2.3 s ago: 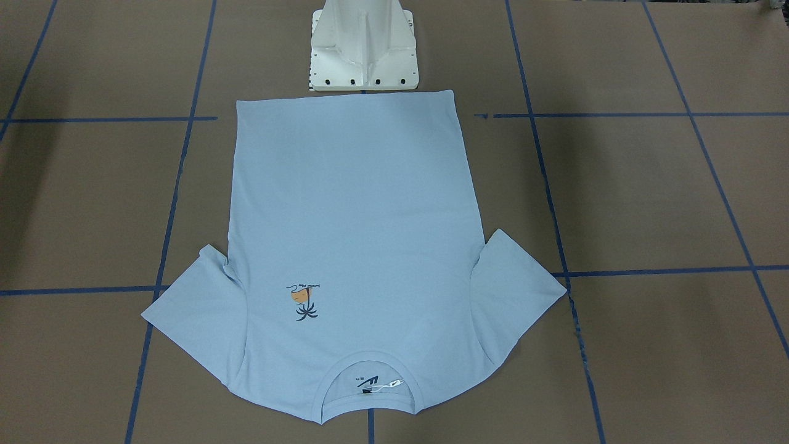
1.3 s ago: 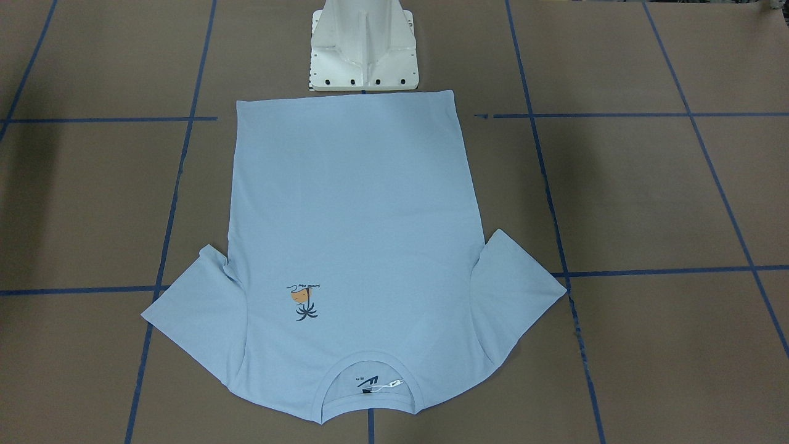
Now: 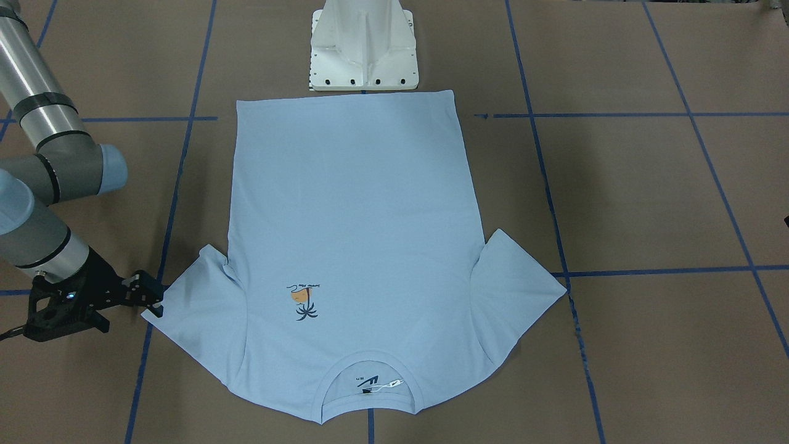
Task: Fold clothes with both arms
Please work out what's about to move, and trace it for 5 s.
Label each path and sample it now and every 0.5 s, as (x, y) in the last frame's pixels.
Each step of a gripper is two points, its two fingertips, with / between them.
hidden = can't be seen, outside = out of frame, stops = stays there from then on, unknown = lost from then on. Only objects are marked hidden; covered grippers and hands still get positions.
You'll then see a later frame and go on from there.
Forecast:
robot's left gripper: outside outside outside outside outside/(788, 229) outside/(788, 229) outside/(788, 231) outside/(748, 262) (650, 286)/(606, 284) (577, 292)/(536, 295) (575, 294)/(536, 298)
robot's right gripper: (159, 316)/(108, 330) (172, 309)/(125, 322) (175, 311)/(141, 319) (164, 316)/(163, 316) (205, 298)/(204, 299) (292, 323)/(291, 323) (329, 332)/(313, 336) (342, 314)/(293, 321) (291, 267)/(236, 267) (259, 241)/(203, 238) (257, 241)/(201, 238)

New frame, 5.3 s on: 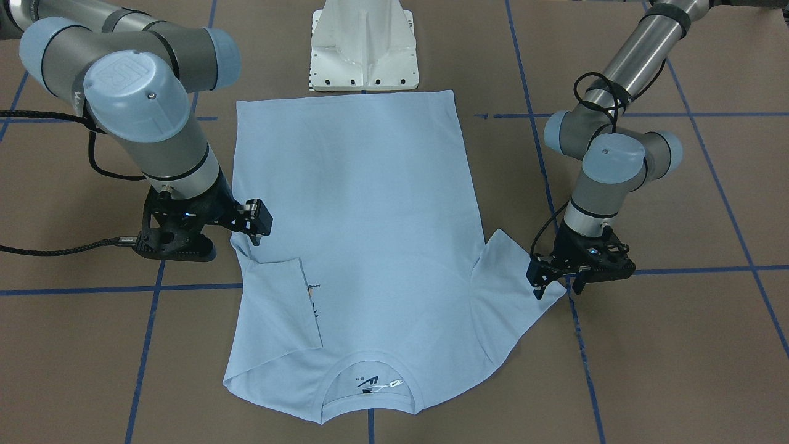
robot's left gripper: (575, 294)/(537, 298) (572, 295)/(540, 299) (571, 295)/(540, 299) (568, 296)/(541, 299) (559, 297)/(542, 299) (540, 287)/(539, 287) (490, 283)/(489, 283) (428, 324)/(426, 325) (434, 321)/(402, 326) (464, 279)/(418, 281) (505, 218)/(458, 216)
robot's right gripper: (257, 241)/(201, 238) (257, 241)/(201, 238) (257, 241)/(201, 238) (257, 241)/(201, 238) (256, 241)/(201, 238) (254, 242)/(199, 239) (250, 243)/(195, 239) (246, 248)/(192, 246) (243, 250)/(190, 248) (256, 228)/(206, 226) (259, 175)/(217, 175)

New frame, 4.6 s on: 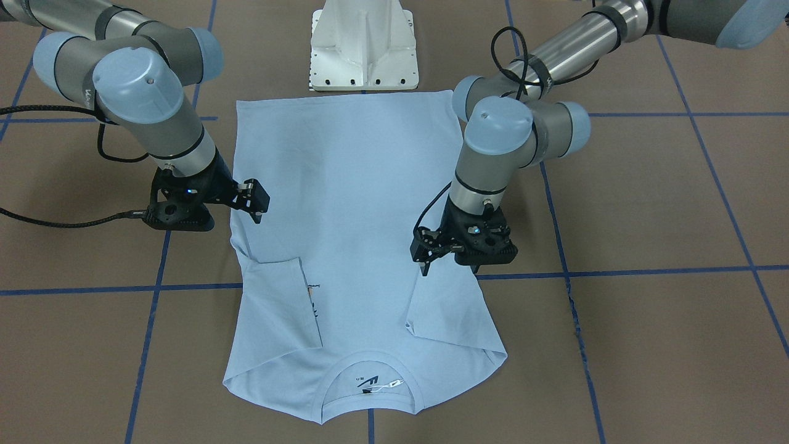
robot's left gripper: (469, 272)/(423, 274) (507, 214)/(460, 211) (509, 196)/(462, 191) (505, 192)/(458, 186) (504, 192)/(456, 185) (504, 192)/(456, 185) (504, 192)/(456, 186) (505, 192)/(457, 186) (500, 175)/(457, 174) (474, 124)/(439, 128) (462, 96)/(430, 105)
robot's right gripper: (258, 223)/(208, 221) (259, 169)/(217, 168) (262, 121)/(223, 120) (257, 113)/(220, 111) (258, 111)/(222, 109) (253, 113)/(232, 112) (252, 112)/(235, 111) (244, 110)/(243, 110) (252, 104)/(251, 104) stops

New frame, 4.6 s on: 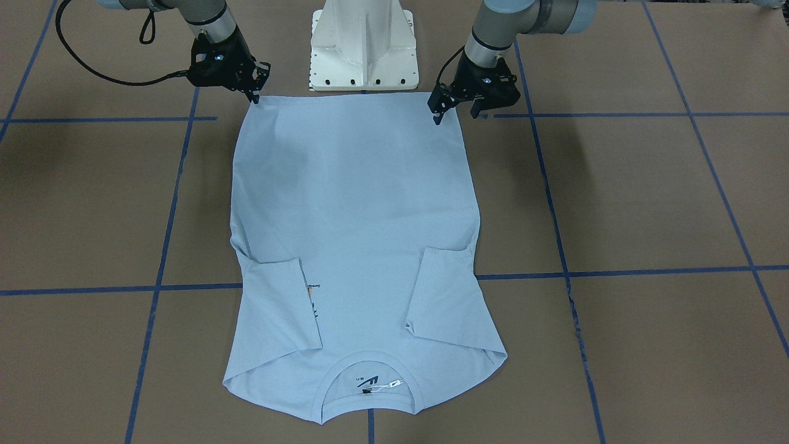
light blue T-shirt: (361, 258) (361, 258) (361, 258) (361, 258) (361, 258) (362, 251) (363, 242) (364, 233) (363, 220) (359, 204) (355, 188)
robot's left gripper: (471, 119)/(437, 125) (462, 95)/(430, 104) (464, 94)/(435, 104) (462, 96)/(439, 105) (456, 98)/(442, 103) (450, 99)/(449, 100) (449, 85)/(448, 85) (456, 65)/(455, 65) (457, 34)/(456, 34) (454, 19)/(453, 19) (461, 40)/(460, 40)
robot's right gripper: (256, 103)/(255, 103) (258, 103)/(257, 104) (262, 103)/(261, 103) (261, 104)/(261, 104) (262, 105)/(261, 105) (261, 105)/(260, 105) (260, 102)/(259, 102) (255, 68)/(254, 68) (243, 23)/(242, 23) (242, 15)/(241, 15) (239, 44)/(238, 44)

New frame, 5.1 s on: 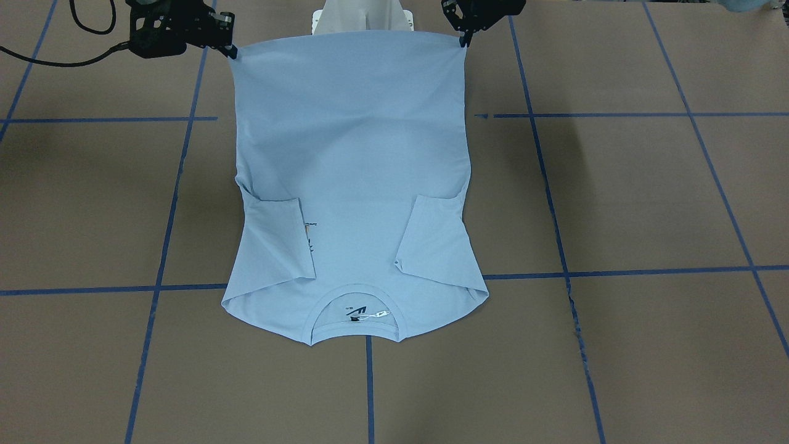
light blue T-shirt: (354, 184) (355, 205) (356, 227) (356, 242) (356, 247) (356, 252) stops
robot's left gripper: (464, 49)/(463, 49) (477, 82)/(476, 82) (482, 130)/(481, 131) (491, 192)/(490, 192) (494, 258)/(493, 258) (503, 286)/(502, 286) (502, 289)/(501, 289) (496, 290)/(495, 290) (506, 287)/(478, 293) (514, 277)/(468, 285) (512, 272)/(466, 279)
robot's right gripper: (236, 55)/(235, 55) (222, 110)/(221, 110) (228, 157)/(227, 157) (224, 210)/(223, 210) (232, 265)/(231, 264) (219, 301)/(218, 301) (220, 307)/(219, 307) (226, 307)/(226, 307) (236, 313)/(212, 304) (251, 256)/(212, 248) (247, 191)/(211, 187)

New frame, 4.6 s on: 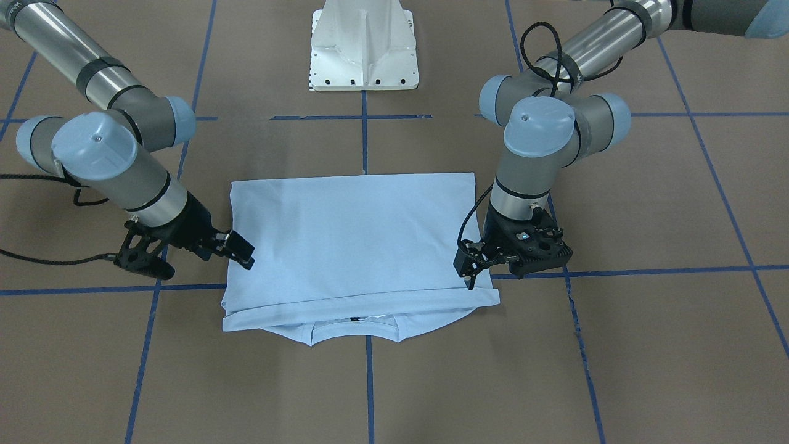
light blue T-shirt: (356, 254) (356, 254) (356, 254) (356, 254) (356, 254) (352, 248) (325, 213) (299, 178) (293, 167) stops
robot's left gripper: (514, 276)/(468, 284) (512, 271)/(466, 279) (513, 269)/(466, 277) (513, 269)/(467, 277) (515, 269)/(469, 277) (515, 269)/(469, 277) (517, 269)/(471, 277) (521, 267)/(475, 275) (523, 265)/(477, 273) (492, 232)/(450, 240) (433, 156)/(401, 167)
robot's right gripper: (251, 247)/(213, 240) (248, 189)/(212, 185) (257, 181)/(222, 177) (255, 185)/(225, 181) (250, 186)/(230, 183) (242, 183)/(241, 183) (237, 143)/(236, 143) (221, 85)/(220, 85) (229, 56)/(221, 56) (242, 66)/(208, 67) (241, 91)/(204, 94)

